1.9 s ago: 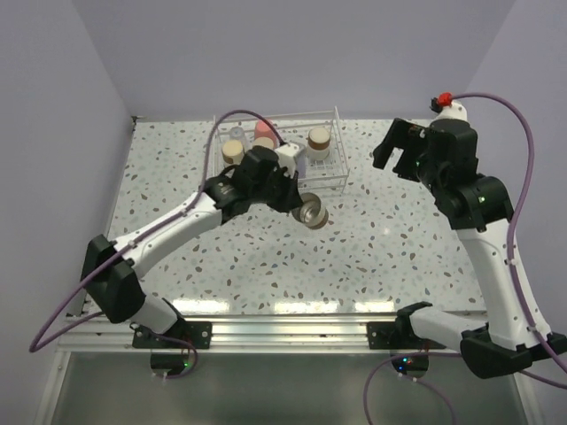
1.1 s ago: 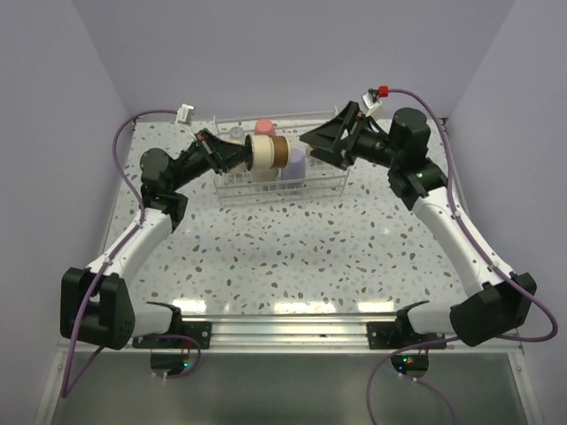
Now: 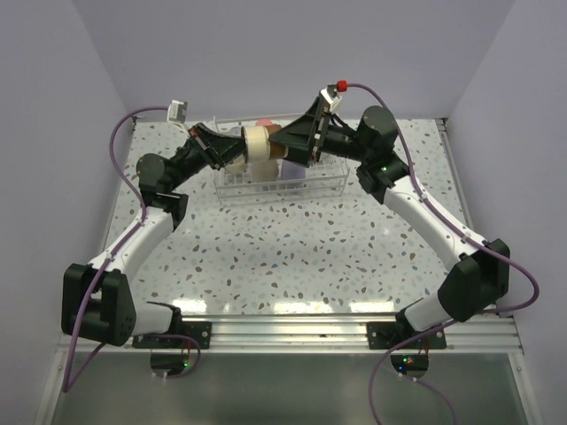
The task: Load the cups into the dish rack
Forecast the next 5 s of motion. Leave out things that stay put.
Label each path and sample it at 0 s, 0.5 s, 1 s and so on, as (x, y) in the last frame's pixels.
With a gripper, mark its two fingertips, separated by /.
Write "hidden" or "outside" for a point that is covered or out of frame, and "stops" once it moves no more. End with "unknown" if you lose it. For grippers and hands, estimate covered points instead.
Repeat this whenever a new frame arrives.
cream cup with brown band: (265, 143) (264, 142) (263, 140) (263, 138) (277, 131) (302, 117) (322, 129) (324, 160) (324, 163) stops
robot's left gripper: (253, 139)/(253, 139) (253, 138)/(253, 138) (253, 138)/(253, 138) (252, 138)/(252, 138) (245, 146)/(253, 148) (193, 142)/(218, 135) (183, 158)/(211, 150) (187, 160)/(214, 152) (190, 162)/(217, 154) (194, 164)/(219, 156) (194, 165)/(220, 157)
robot's right gripper: (270, 137)/(272, 152) (269, 138)/(271, 151) (269, 132)/(271, 147) (269, 132)/(271, 144) (276, 128)/(280, 140) (302, 98)/(315, 108) (324, 128)/(347, 131) (317, 153)/(339, 153) (315, 153)/(337, 152) (314, 160)/(336, 160) (314, 158)/(335, 158)

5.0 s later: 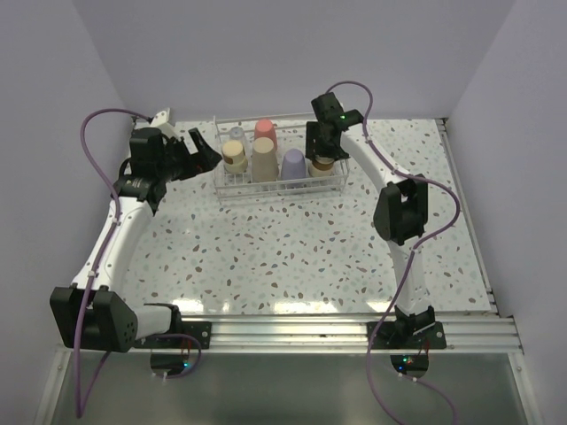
robot's left gripper: (194, 165)/(220, 156) (192, 164)/(218, 156) (171, 158)/(202, 149) (157, 201)/(189, 194) (163, 215)/(193, 210) (171, 203)/(201, 203) stops
robot's right gripper: (313, 158)/(336, 158) (318, 145)/(348, 146) (330, 152)/(363, 152) (340, 177)/(373, 173) (345, 196)/(376, 191) (340, 208)/(371, 206) (365, 226)/(397, 223) (371, 223)/(402, 223) (363, 213)/(392, 209) (358, 198)/(385, 189) (357, 211)/(383, 204)

